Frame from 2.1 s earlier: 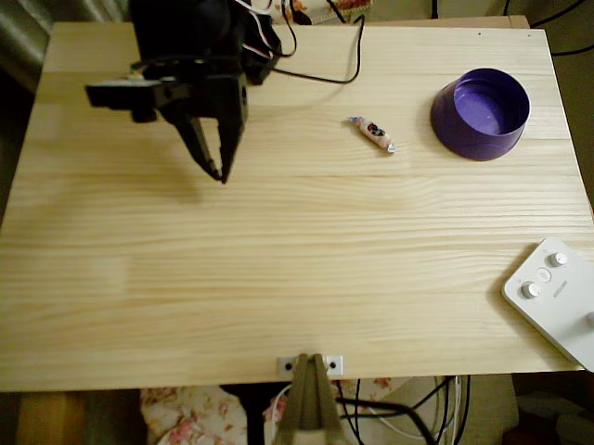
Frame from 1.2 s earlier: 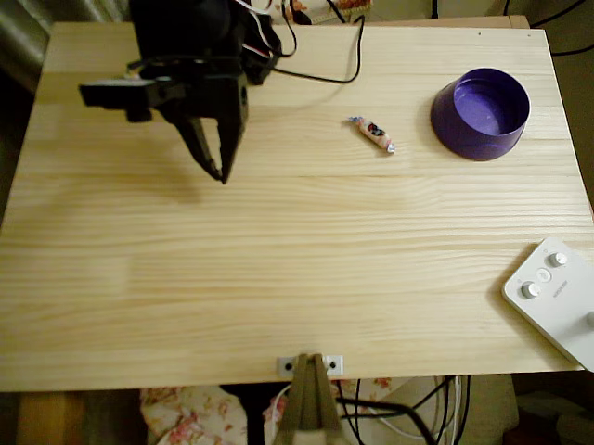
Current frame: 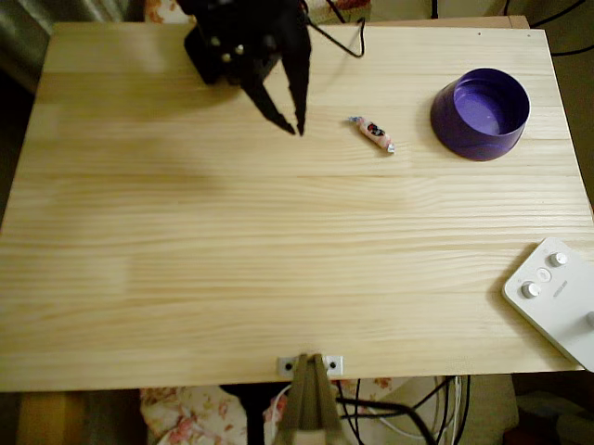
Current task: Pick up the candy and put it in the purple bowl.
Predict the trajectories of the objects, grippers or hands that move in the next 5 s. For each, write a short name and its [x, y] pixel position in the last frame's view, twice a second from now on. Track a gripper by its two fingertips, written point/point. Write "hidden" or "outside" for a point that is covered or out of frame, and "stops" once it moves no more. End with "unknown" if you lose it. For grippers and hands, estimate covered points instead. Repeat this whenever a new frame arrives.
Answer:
pink wrapped candy: [372, 134] [372, 134] [372, 134] [372, 134] [372, 134] [372, 134] [372, 134] [372, 134] [372, 133] [390, 108] [419, 66]
gripper: [299, 135]/[299, 135] [353, 87]/[353, 87] [418, 73]/[418, 73] [451, 84]/[451, 84] [412, 122]/[412, 122] [378, 122]/[363, 130] [383, 122]/[356, 138] [379, 128]/[350, 145] [381, 133]/[371, 139] [382, 123]/[373, 128] [430, 71]/[421, 81]

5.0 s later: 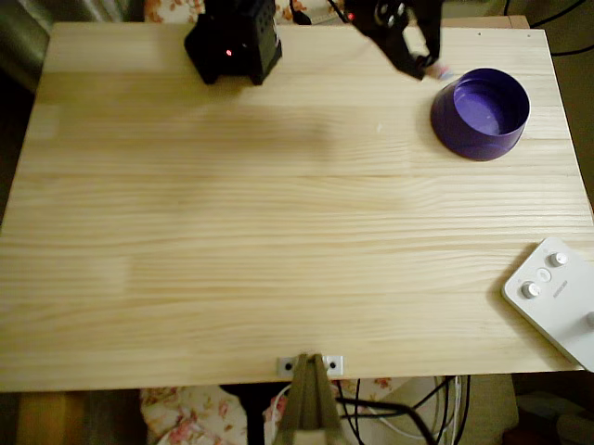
pink wrapped candy: [421, 63] [468, 56] [498, 64] [501, 78] [495, 95] [488, 113] stops
gripper: [434, 68]/[425, 78] [478, 50]/[471, 61] [510, 67]/[504, 78] [522, 63]/[516, 74] [518, 68]/[505, 93] [512, 63]/[511, 65] [458, 117]/[458, 117] [383, 154]/[382, 154] [338, 171]/[335, 171] [262, 173]/[259, 173] [239, 184]/[236, 184]

